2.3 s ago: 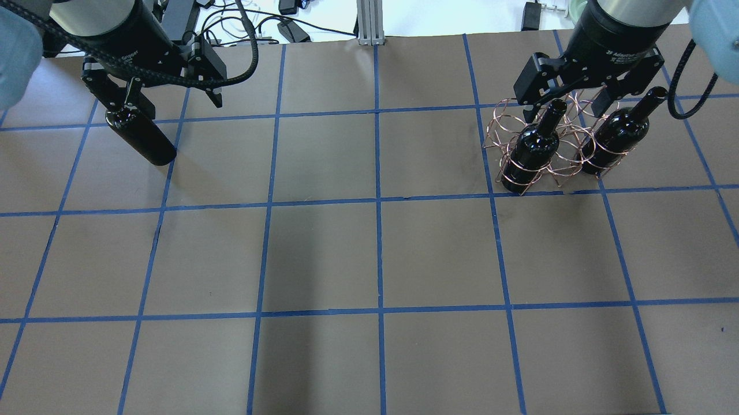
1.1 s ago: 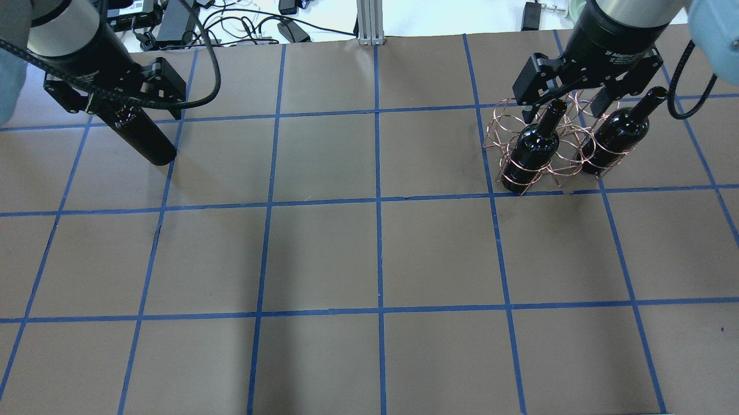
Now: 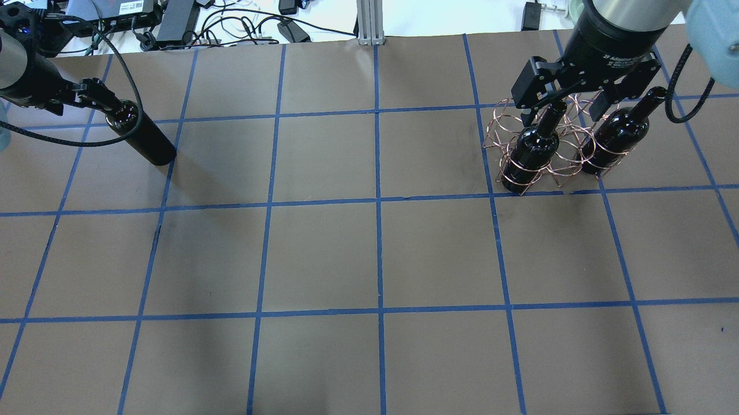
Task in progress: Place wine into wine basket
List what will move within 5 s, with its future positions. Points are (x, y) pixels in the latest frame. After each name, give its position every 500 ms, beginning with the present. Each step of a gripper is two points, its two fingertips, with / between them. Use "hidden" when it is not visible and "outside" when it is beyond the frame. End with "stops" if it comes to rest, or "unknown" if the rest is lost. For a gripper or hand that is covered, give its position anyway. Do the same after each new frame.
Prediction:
dark wine bottle: (141, 131) (141, 131) (141, 131) (142, 131) (144, 130) (146, 130) (179, 133) (265, 150) (323, 180) (347, 200) (353, 208)
robot's left gripper: (62, 110)/(111, 110) (69, 98)/(116, 102) (74, 84)/(116, 88) (84, 87)/(120, 90) (98, 93)/(118, 95) (101, 95)/(117, 96) (133, 88)/(149, 87) (233, 111)/(250, 108) (302, 150)/(320, 145) (325, 168)/(343, 162) (332, 176)/(349, 170)

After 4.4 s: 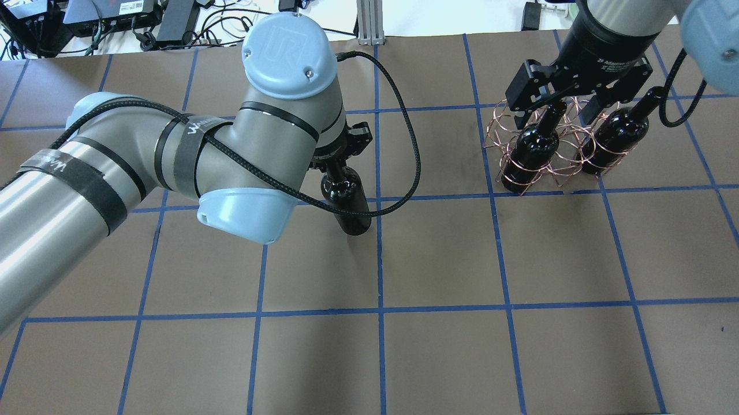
dark wine bottle: (345, 198) (351, 206) (357, 214) (360, 218) stops
robot's left gripper: (322, 166)/(340, 160) (330, 174)/(347, 168) (338, 184)/(355, 177) (339, 187)/(356, 181) (334, 192)/(360, 183) (297, 172)/(349, 159) (196, 120)/(251, 112) (131, 114)/(192, 109) (128, 127)/(191, 123) (126, 129)/(190, 125) (134, 147)/(196, 144)

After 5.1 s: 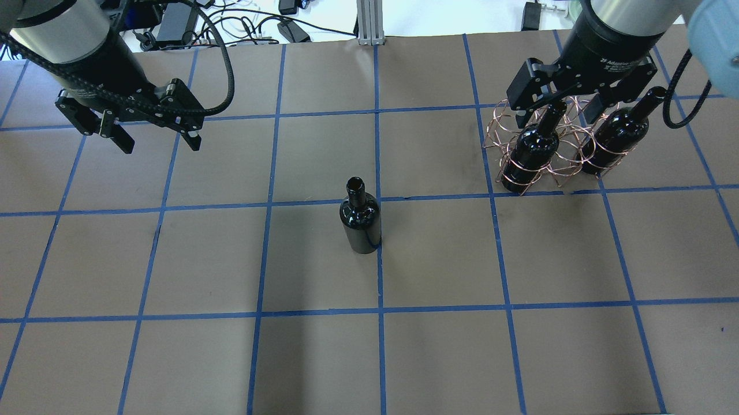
dark wine bottle: (361, 219) (361, 219) (361, 219) (361, 219) (361, 219) (361, 219) (361, 219) (361, 219) (360, 219) (357, 218) (366, 204)
robot's right gripper: (521, 122)/(585, 118) (458, 134)/(521, 125) (375, 150)/(434, 142) (340, 171)/(394, 164) (336, 187)/(387, 181) (336, 194)/(377, 191) (337, 199)/(378, 196) (341, 200)/(376, 199) (346, 202)/(371, 201) (349, 200)/(367, 200) (356, 188)/(374, 186)

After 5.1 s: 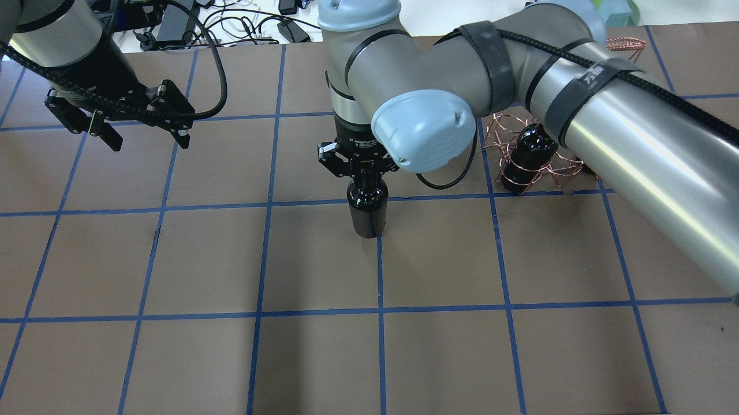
dark wine bottle: (367, 202) (452, 185) (538, 169) (594, 144) (621, 122) (610, 112) (601, 106) (596, 108) (593, 112) (590, 116) (587, 119)
robot's right gripper: (360, 183)/(379, 181) (426, 145)/(446, 141) (543, 134)/(564, 127) (635, 117)/(656, 108) (646, 84)/(666, 75) (633, 74)/(650, 65) (623, 72)/(640, 63) (618, 76)/(634, 68) (615, 80)/(631, 71) (610, 83)/(626, 75) (604, 88)/(618, 79)

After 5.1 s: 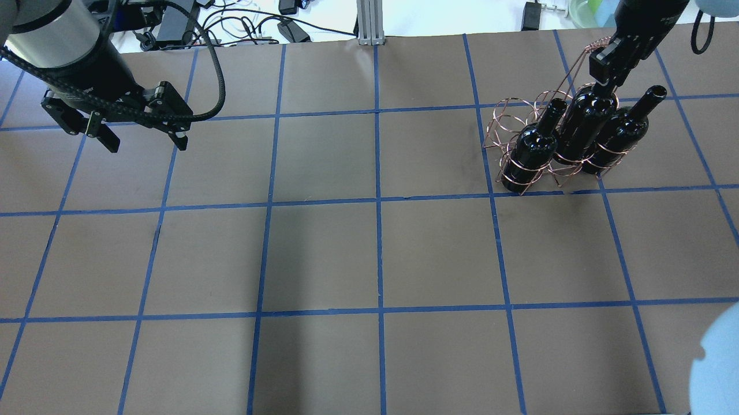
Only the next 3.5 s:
dark wine bottle: (587, 120) (582, 128) (579, 133) (574, 136) stops
robot's right gripper: (603, 89)/(617, 81) (598, 98)/(611, 90) (594, 101)/(608, 93) (586, 106)/(600, 98) (586, 109)/(599, 102) (587, 109)/(614, 94) (604, 96)/(657, 74) (604, 84)/(676, 76)

